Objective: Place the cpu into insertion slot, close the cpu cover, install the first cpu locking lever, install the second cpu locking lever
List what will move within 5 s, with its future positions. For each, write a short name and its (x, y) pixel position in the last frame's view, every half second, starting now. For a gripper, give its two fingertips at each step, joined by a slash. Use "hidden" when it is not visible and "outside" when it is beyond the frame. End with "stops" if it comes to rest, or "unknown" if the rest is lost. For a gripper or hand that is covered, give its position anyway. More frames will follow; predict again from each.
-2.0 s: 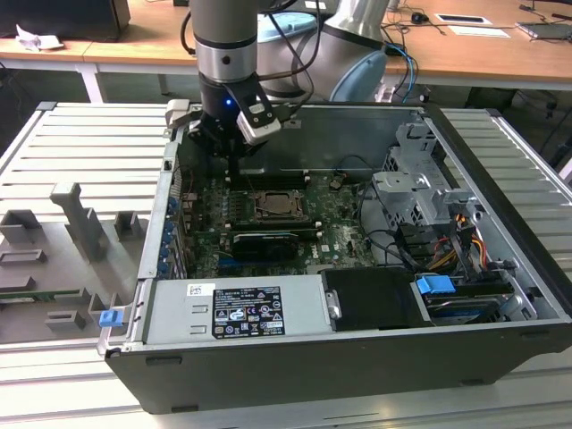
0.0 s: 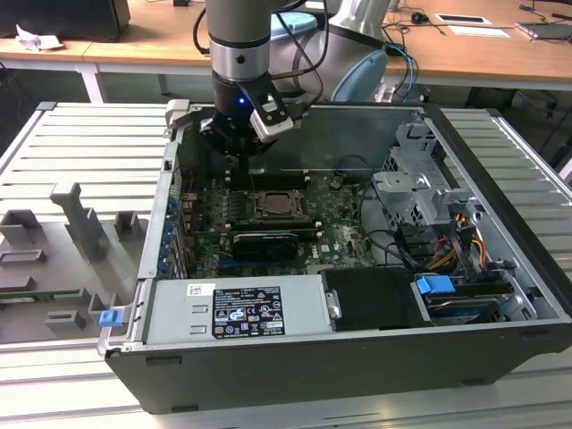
first metal cpu locking lever: (252, 182) (254, 182) (259, 182) (270, 182) (273, 182) (273, 182) (273, 182) (273, 182) (273, 183) (274, 185) (275, 188)
gripper: (243, 175)/(243, 175) (246, 175)/(245, 175) (250, 175)/(250, 175) (253, 176)/(252, 176) (262, 175)/(261, 175) (266, 174)/(266, 174) (269, 179)/(269, 179) (271, 182)/(270, 182) (275, 183)/(275, 183) (278, 184)/(277, 184) (281, 185)/(280, 185)

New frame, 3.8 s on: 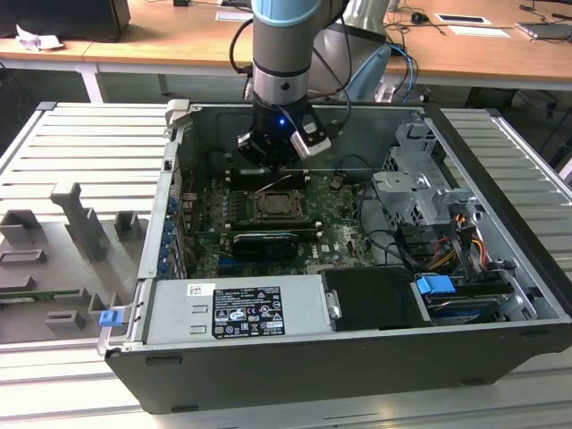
gripper: (273, 183)/(273, 183) (277, 184)/(277, 184) (280, 185)/(279, 185) (282, 187)/(282, 187) (283, 189)/(283, 189) stops

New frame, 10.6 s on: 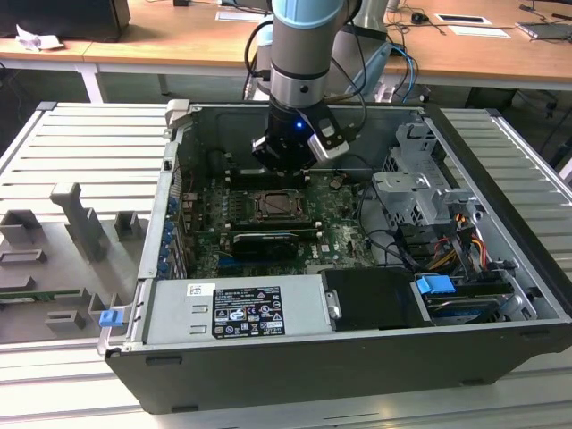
gripper: (287, 187)/(286, 187) (287, 189)/(286, 189) (287, 188)/(286, 188) (287, 182)/(287, 182) (288, 181)/(287, 182) (288, 184)/(288, 184) (288, 183)/(288, 183) (289, 185)/(288, 185) (290, 198)/(289, 198) (290, 205)/(290, 205) (291, 212)/(290, 212)

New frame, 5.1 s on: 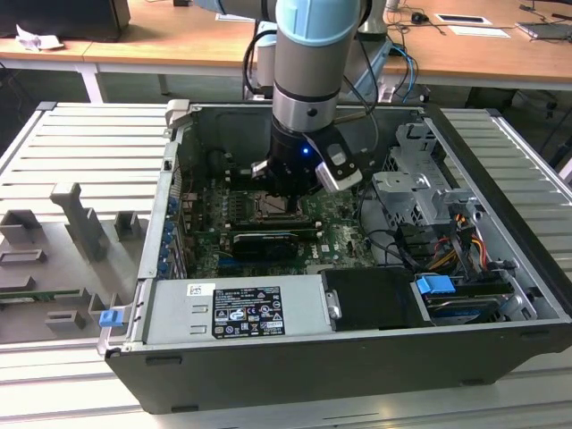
second metal cpu locking lever: (278, 207) (278, 209) (277, 211) (277, 212) (277, 214) (276, 216) stops
gripper: (291, 213)/(290, 213) (283, 214)/(282, 214) (271, 216)/(271, 216) (264, 221)/(264, 221) (262, 220)/(261, 220) (259, 222)/(259, 222) (258, 223)/(257, 223) (253, 225)/(252, 225) stops

